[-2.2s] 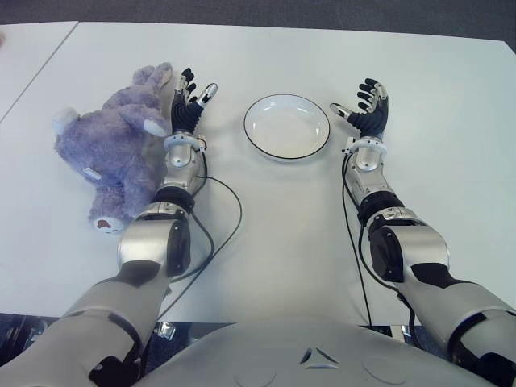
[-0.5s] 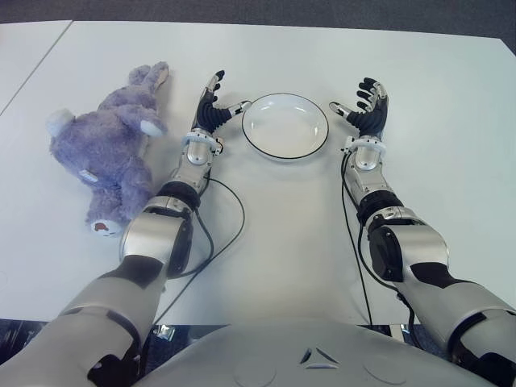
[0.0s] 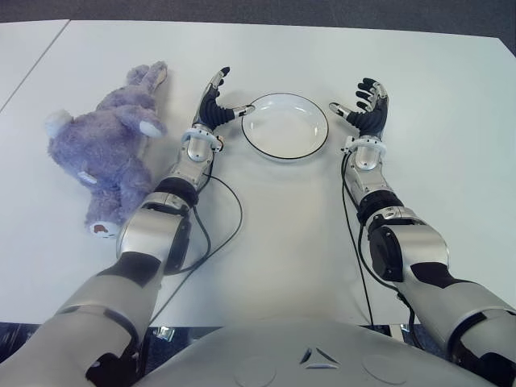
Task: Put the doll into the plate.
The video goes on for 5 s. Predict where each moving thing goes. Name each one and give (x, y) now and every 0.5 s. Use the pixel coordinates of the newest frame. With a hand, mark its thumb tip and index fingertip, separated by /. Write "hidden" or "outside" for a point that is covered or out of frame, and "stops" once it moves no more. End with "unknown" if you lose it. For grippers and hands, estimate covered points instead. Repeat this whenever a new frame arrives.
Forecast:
left robot hand: (253, 108)/(228, 69) (251, 95)/(228, 44) (248, 76)/(224, 15) (260, 56)/(229, 10) (273, 36)/(234, 4) (287, 18)/(243, 0) (310, 7)/(270, 0) (303, 15)/(268, 0) (267, 33)/(244, 0) (228, 69)/(217, 4) (189, 104)/(191, 7)

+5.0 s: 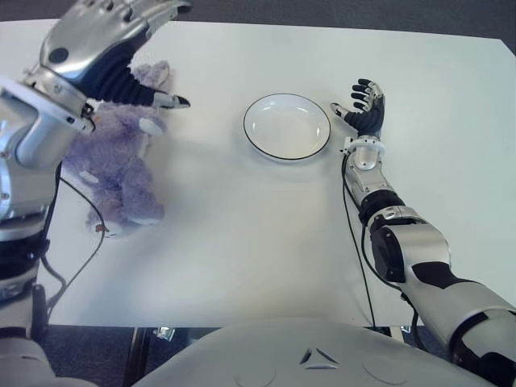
left robot hand: (189, 104)/(191, 7) (180, 130)/(175, 46) (174, 159)/(167, 89) (173, 178)/(163, 116) (166, 178)/(156, 119) (157, 176)/(146, 116) (149, 173)/(134, 110) (144, 164)/(128, 98) (143, 147)/(126, 79) (143, 141)/(125, 73) (149, 146)/(127, 79)

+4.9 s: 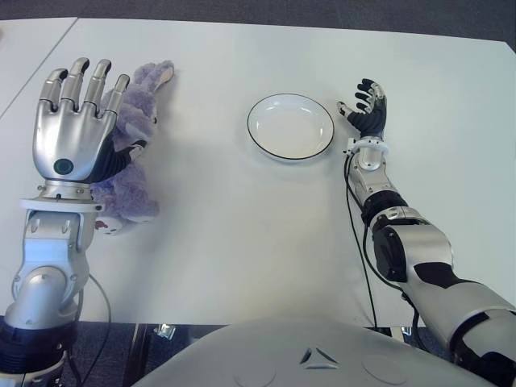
purple plush rabbit doll: (109, 149) (106, 142) (98, 130) (90, 120) (88, 115) (89, 111) (93, 108) (106, 106) (119, 104) (163, 94) (181, 78)
left robot hand: (145, 143)/(126, 77) (148, 147)/(125, 85) (139, 139)/(115, 84) (131, 127)/(106, 76) (127, 121)/(104, 74) (119, 115)/(104, 80) (118, 109)/(105, 78) (131, 107)/(121, 74) (145, 105)/(136, 71) (187, 92)/(189, 58) (209, 79)/(219, 43)
right robot hand: (339, 102)/(363, 81) (346, 103)/(364, 81) (352, 104)/(364, 81) (355, 102)/(364, 81) (355, 97)/(364, 81) stops

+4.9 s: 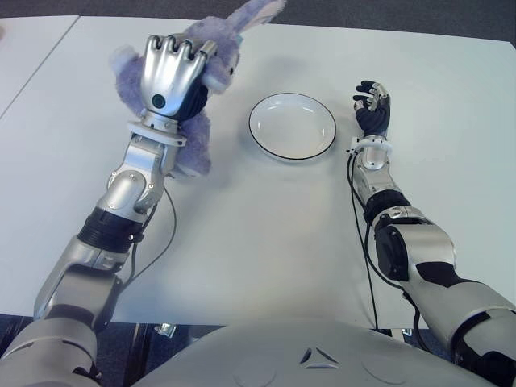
purple plush rabbit doll: (177, 82) (196, 61) (221, 59) (251, 64) (274, 76) (279, 90) (280, 95) (279, 94) (280, 113) (278, 141) (270, 162)
white plate with black rim: (288, 127) (288, 127) (288, 127) (288, 127) (288, 127) (288, 127) (288, 127) (288, 127) (288, 133) (287, 146) (286, 162)
left robot hand: (206, 82)/(214, 47) (225, 67)/(241, 27) (247, 69)/(268, 30) (274, 70)/(299, 33) (297, 79)/(319, 44) (303, 90)/(316, 63) (301, 95)/(314, 67) (301, 95)/(316, 63) (306, 117)/(331, 72) (317, 152)/(349, 89) (328, 184)/(351, 111)
right robot hand: (354, 98)/(362, 82) (353, 97)/(360, 82) (354, 97)/(360, 82) (354, 96)/(360, 82) (352, 96)/(359, 81) (350, 97)/(358, 81) (350, 97)/(360, 80) (350, 97)/(362, 80) (350, 98)/(362, 80) (347, 97)/(356, 80) (340, 93)/(340, 80)

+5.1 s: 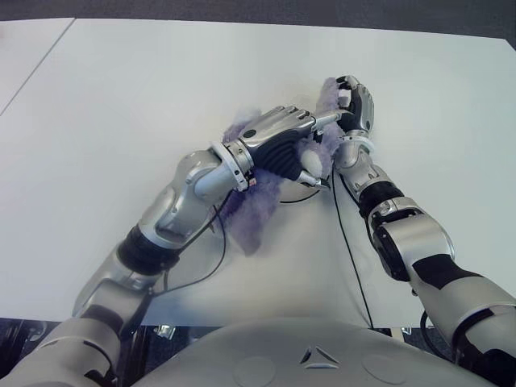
purple plush rabbit doll: (269, 165) (268, 167) (267, 166) (267, 166) (266, 165) (266, 166) (263, 167) (257, 169) (259, 169) stops
left robot hand: (329, 189)/(352, 114) (325, 189)/(349, 117) (318, 187)/(344, 119) (305, 189)/(336, 126) (289, 191)/(324, 136) (276, 194)/(311, 146) (255, 195)/(293, 153) (218, 185)/(265, 145) (175, 149)/(229, 111) (135, 90)/(193, 63) (108, 13)/(170, 7)
right robot hand: (339, 92)/(338, 80) (347, 94)/(345, 87) (350, 96)/(349, 83) (350, 96)/(352, 80) (348, 97)/(351, 80) (346, 98)/(351, 80) (343, 100)/(350, 81) (341, 102)/(348, 82) (343, 102)/(349, 84) stops

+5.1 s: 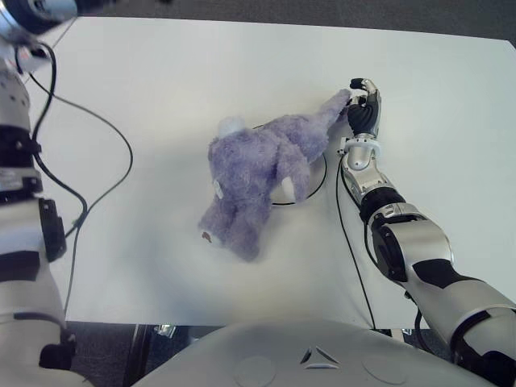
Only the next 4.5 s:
left robot hand: (105, 2)/(167, 0) (131, 0)/(109, 0) (186, 39)/(161, 7) (210, 82)/(187, 46) (214, 91)/(191, 60) (209, 85)/(186, 56) (200, 79)/(178, 54) (200, 81)/(176, 60) (204, 85)/(176, 64) (208, 89)/(175, 69)
right robot hand: (347, 102)/(351, 84) (345, 102)/(348, 83) (344, 102)/(348, 84) (346, 102)/(349, 84) (347, 103)/(350, 85) (348, 103)/(351, 86) (349, 104)/(353, 86) (348, 105)/(355, 86) (345, 104)/(362, 81) (342, 104)/(369, 77)

